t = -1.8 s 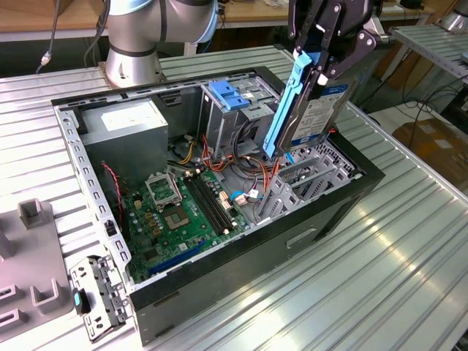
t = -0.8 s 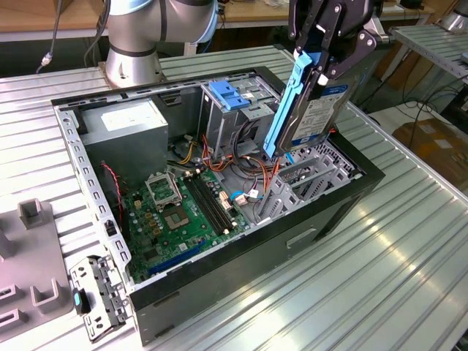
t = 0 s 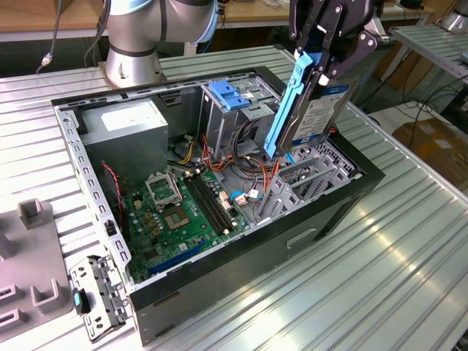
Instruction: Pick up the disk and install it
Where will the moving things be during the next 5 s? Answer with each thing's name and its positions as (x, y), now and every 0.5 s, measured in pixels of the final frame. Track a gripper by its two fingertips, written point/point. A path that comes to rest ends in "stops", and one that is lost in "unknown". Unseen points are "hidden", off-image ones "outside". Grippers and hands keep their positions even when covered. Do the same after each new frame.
hard disk in blue caddy: (312, 101) (316, 107) (320, 114) (323, 120) (323, 125) (323, 129) (323, 132) (323, 133) (323, 134) stops
gripper: (299, 82)/(312, 96) (301, 88)/(315, 101) (308, 98)/(322, 112) (312, 102)/(326, 115) (312, 107)/(325, 120) (313, 113)/(326, 126) (313, 113)/(326, 126) (313, 113)/(326, 126) (313, 114)/(326, 127) (312, 116)/(324, 129) (311, 120)/(324, 133)

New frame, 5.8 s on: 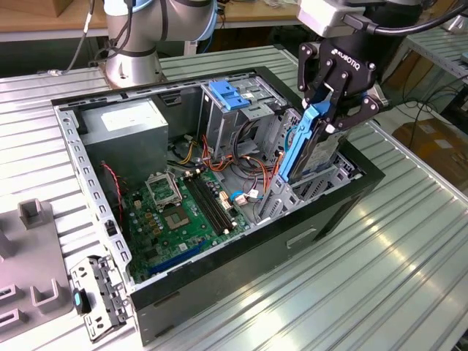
hard disk in blue caddy: (320, 141) (319, 144) (319, 144) (313, 155) (298, 184) (295, 189) stops
gripper: (309, 125)/(321, 138) (307, 128)/(319, 141) (307, 128)/(319, 141) (307, 128)/(319, 141) (305, 127)/(320, 144) (306, 139)/(313, 146) (306, 148)/(307, 148) (305, 149)/(306, 150) (305, 150)/(306, 150) (305, 150)/(306, 150) (309, 148)/(309, 148)

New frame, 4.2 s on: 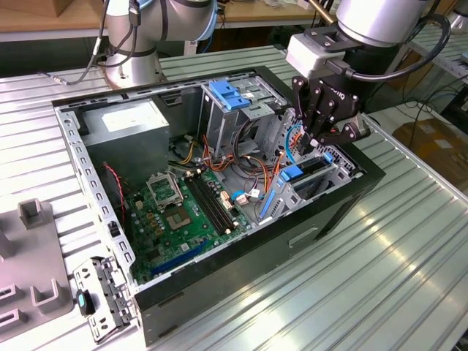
gripper: (305, 150)/(306, 150) (305, 150)/(306, 150) (313, 147)/(313, 147) (322, 142)/(323, 142) (325, 139)/(325, 139) (327, 133)/(328, 134) (329, 128)/(329, 128) (332, 125)/(332, 125) (336, 123)/(337, 123) (342, 120)/(342, 121) (345, 119)/(346, 119)

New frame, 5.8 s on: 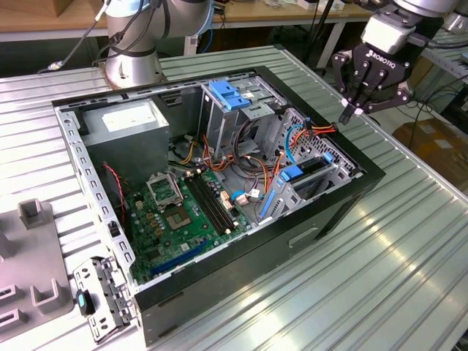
gripper: (345, 119)/(345, 119) (344, 121)/(345, 121) (342, 121)/(346, 123) (341, 119)/(349, 123) (336, 117)/(351, 125) (335, 119)/(350, 126) (333, 122)/(348, 128) (331, 125)/(347, 129) (331, 125)/(346, 128) (332, 125)/(342, 127) (331, 126)/(341, 127)

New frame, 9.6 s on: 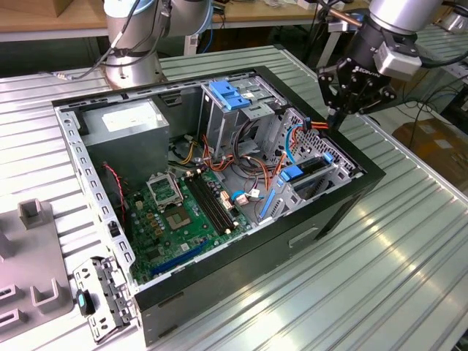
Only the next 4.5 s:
gripper: (331, 123)/(334, 124) (331, 123)/(334, 124) (331, 124)/(335, 125) (331, 124)/(335, 125) (329, 124)/(333, 126) (326, 126)/(330, 128) (326, 127)/(329, 128) (326, 127)/(329, 129) (326, 128)/(329, 131) (323, 130)/(326, 132)

